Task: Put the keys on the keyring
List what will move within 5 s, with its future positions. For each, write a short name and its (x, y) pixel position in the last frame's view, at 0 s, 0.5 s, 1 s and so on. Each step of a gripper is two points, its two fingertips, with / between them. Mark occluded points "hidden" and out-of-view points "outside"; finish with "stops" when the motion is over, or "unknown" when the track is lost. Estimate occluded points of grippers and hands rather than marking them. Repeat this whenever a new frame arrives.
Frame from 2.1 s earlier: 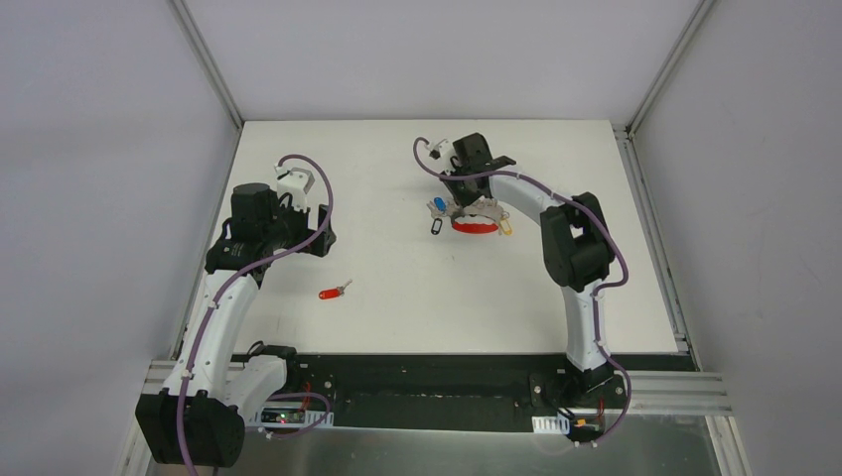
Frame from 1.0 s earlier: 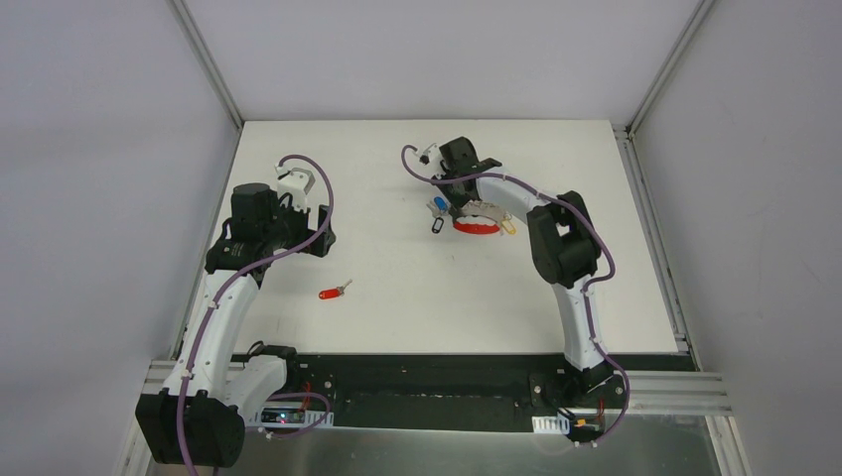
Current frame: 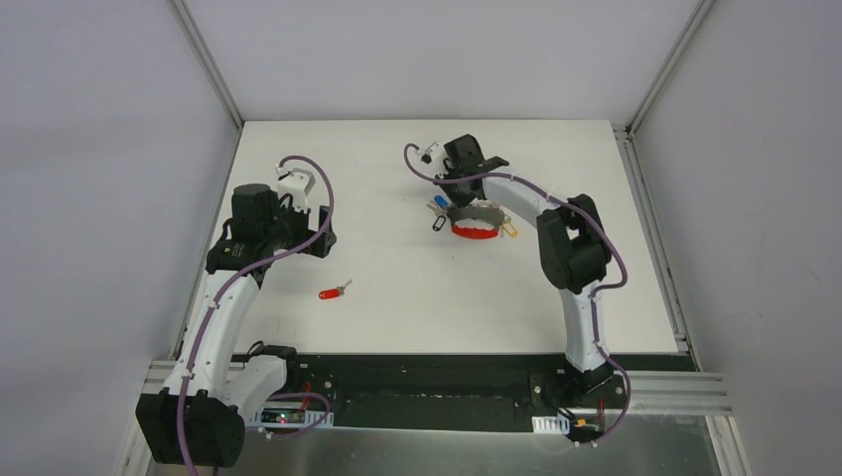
metal keyring holder with red handle and tagged keys: (475, 220) (454, 236) (434, 252) (427, 259) (430, 260) (433, 260) (435, 259) (434, 257) (434, 254) (441, 250) (435, 255)
robot's left gripper: (297, 224)/(335, 237) (339, 202)/(368, 230) (381, 193)/(398, 219) (397, 216)/(409, 239) (402, 216)/(413, 237) (413, 218)/(422, 234) (419, 229)/(426, 242) (428, 226)/(433, 234) (434, 228)/(437, 233) stops
robot's right gripper: (457, 201)/(457, 201) (432, 202)/(432, 202) (428, 231)/(428, 231) (424, 231)/(424, 231) (426, 231)/(426, 231) (426, 236)/(426, 236) (429, 235)/(429, 235) (431, 230)/(431, 230) stops

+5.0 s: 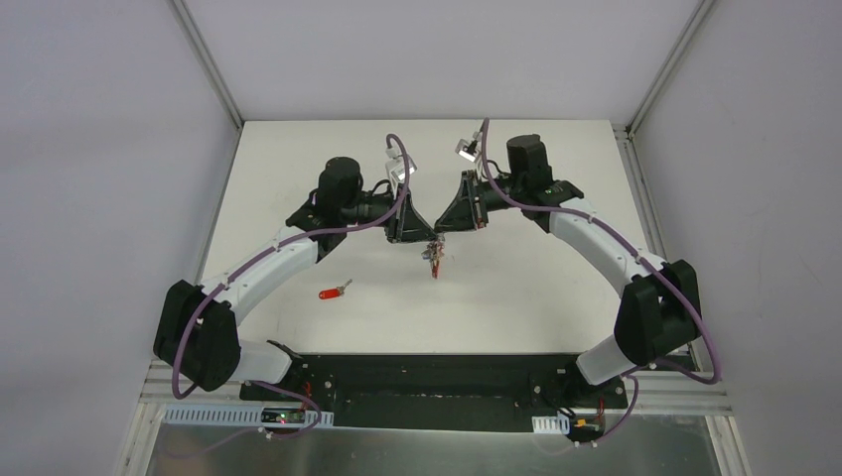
metal keyring holder with red handle and tagged keys: (434, 255) (437, 254) (437, 252) (436, 254) (435, 267) (439, 275) (439, 276) (439, 273) (442, 266) (444, 264) (440, 257)
robot's left gripper: (438, 232)/(438, 234) (440, 229)/(440, 230) (439, 225)/(440, 226) (438, 225)/(439, 227) (428, 223)/(433, 234) (429, 237)/(431, 246) (435, 244)/(436, 250) (437, 250)/(437, 252) (440, 237)/(440, 238) (441, 229)/(442, 231) (441, 223)/(441, 224)
robot's right gripper: (435, 229)/(435, 227) (440, 231)/(441, 226) (442, 228)/(442, 226) (442, 228)/(442, 228) (437, 252)/(437, 252) (437, 258)/(438, 258) (437, 258)/(437, 258) (437, 258)/(437, 258) (441, 249)/(443, 244) (440, 243)/(441, 238) (444, 239)/(445, 238)

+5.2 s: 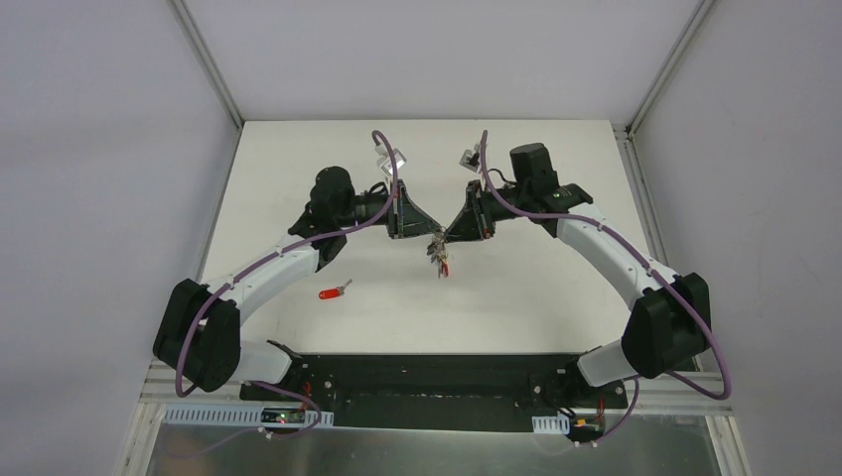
metal keyring holder with red handle and tagged keys: (438, 254) (441, 256) (444, 258) (445, 264) (445, 273) (444, 274) (443, 270) (442, 261) stops
robot's left gripper: (441, 223)/(441, 224) (440, 225)/(441, 226) (441, 226)/(441, 227) (435, 228)/(438, 235) (433, 242)/(436, 251) (437, 249)/(438, 253) (438, 246)/(438, 248) (439, 230)/(439, 232) stops
robot's right gripper: (444, 239)/(444, 237) (443, 238)/(444, 236) (442, 237)/(442, 237) (441, 247)/(441, 247) (441, 254)/(441, 253) (439, 257)/(439, 257) (439, 252)/(441, 249) (442, 250)/(444, 243) (441, 247)/(443, 241) (452, 240)/(454, 235) (446, 244)/(446, 239)

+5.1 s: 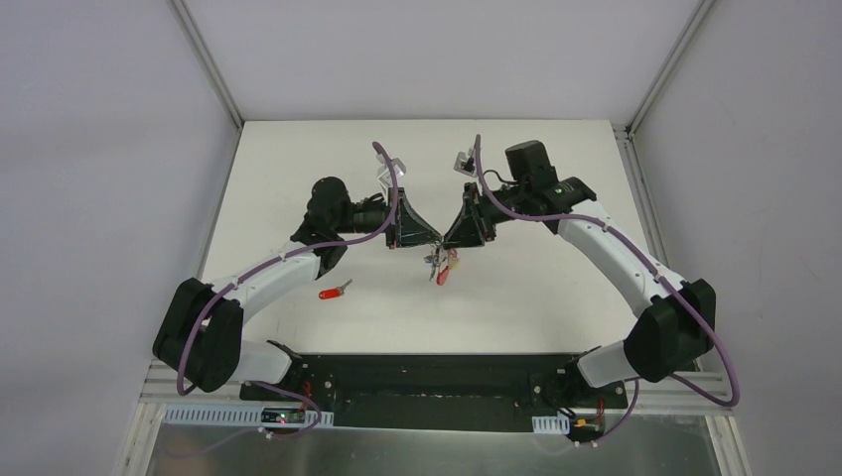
metal keyring holder with red handle and tagged keys: (443, 264) (444, 264) (448, 256) (439, 250) (428, 244) (427, 244) (430, 244) (424, 245) (415, 248) stops
robot's left gripper: (442, 233)/(442, 234) (441, 233)/(442, 235) (440, 230)/(440, 232) (429, 231)/(431, 232) (419, 220)/(421, 220) (419, 223)/(421, 222) (421, 225)/(424, 224) (415, 215)/(417, 213) stops
robot's right gripper: (443, 246)/(444, 241) (443, 244)/(443, 244) (450, 235)/(450, 234) (460, 225)/(465, 218) (452, 221)/(456, 214) (429, 226)/(433, 219) (416, 235)/(418, 229) (417, 237)/(419, 231) (419, 229)/(422, 221) (418, 226)/(420, 221) (419, 217)/(420, 216)

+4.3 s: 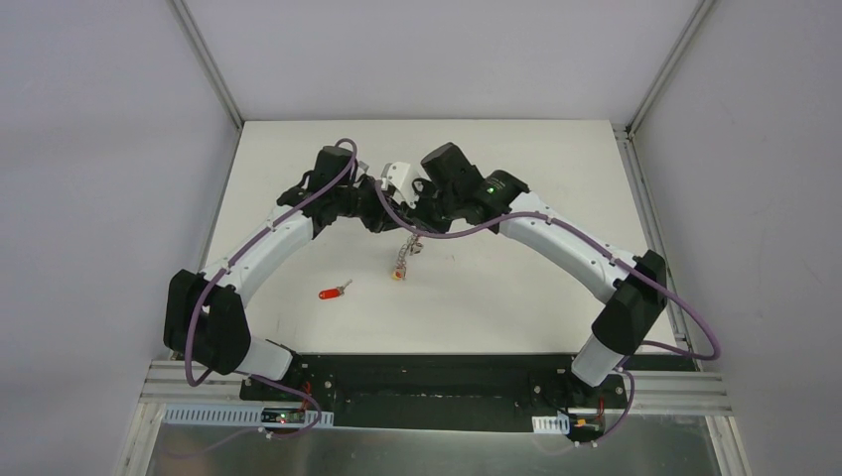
metal keyring holder with red handle and tagged keys: (409, 250) (409, 249) (409, 248) (410, 246) (414, 244) (423, 252) (430, 260) stops
robot's left gripper: (417, 220)/(418, 217) (415, 217)/(417, 214) (412, 216)/(414, 213) (411, 219)/(413, 215) (408, 220)/(412, 212) (397, 208)/(407, 199) (382, 212)/(397, 213) (346, 214)/(366, 225) (323, 217)/(346, 232) stops
robot's right gripper: (419, 227)/(421, 221) (419, 220)/(420, 218) (418, 219)/(419, 217) (418, 220)/(419, 219) (425, 217)/(425, 217) (426, 219)/(426, 219) (447, 238)/(452, 229) (436, 265)/(445, 256) (423, 271)/(430, 264) (443, 264)/(452, 257) (445, 275)/(453, 268)

